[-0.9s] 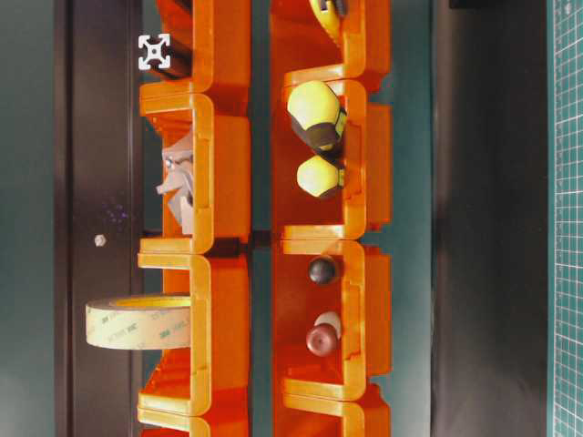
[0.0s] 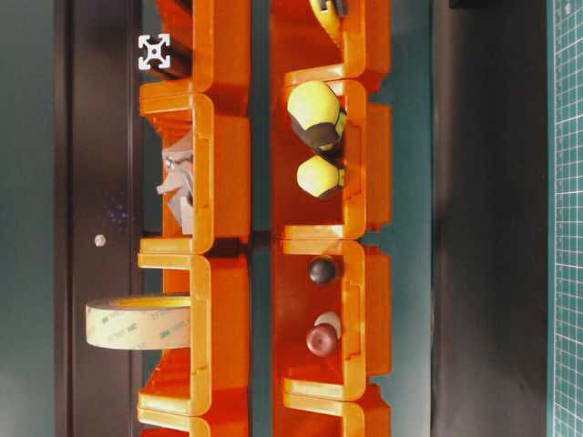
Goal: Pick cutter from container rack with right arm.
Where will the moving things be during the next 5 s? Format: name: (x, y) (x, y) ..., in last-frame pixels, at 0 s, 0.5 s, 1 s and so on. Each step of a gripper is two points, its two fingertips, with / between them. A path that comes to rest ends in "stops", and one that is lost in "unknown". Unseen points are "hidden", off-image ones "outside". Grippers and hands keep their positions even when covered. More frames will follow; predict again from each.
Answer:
yellow utility cutter: (329, 15) (329, 15) (329, 15) (329, 15) (329, 15) (329, 15) (329, 15) (329, 17) (319, 10) (312, 5) hidden

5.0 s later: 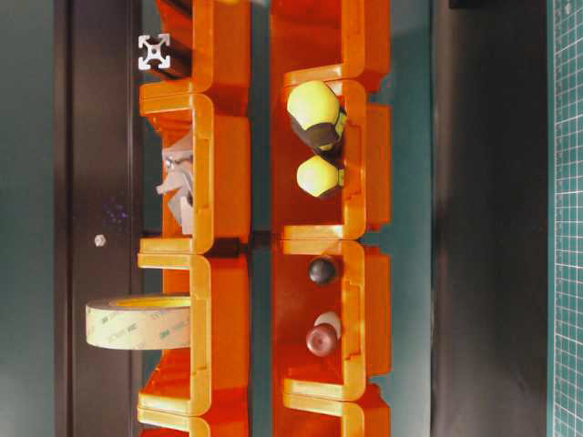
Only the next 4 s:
yellow utility cutter: hidden hidden (458, 300) (535, 271) (571, 218) hidden hidden hidden hidden
black robot gripper: outside outside (409, 307)/(467, 295) (524, 293)/(569, 277) (574, 266)/(581, 243) outside outside (448, 157)/(539, 124) (307, 112)/(359, 82)

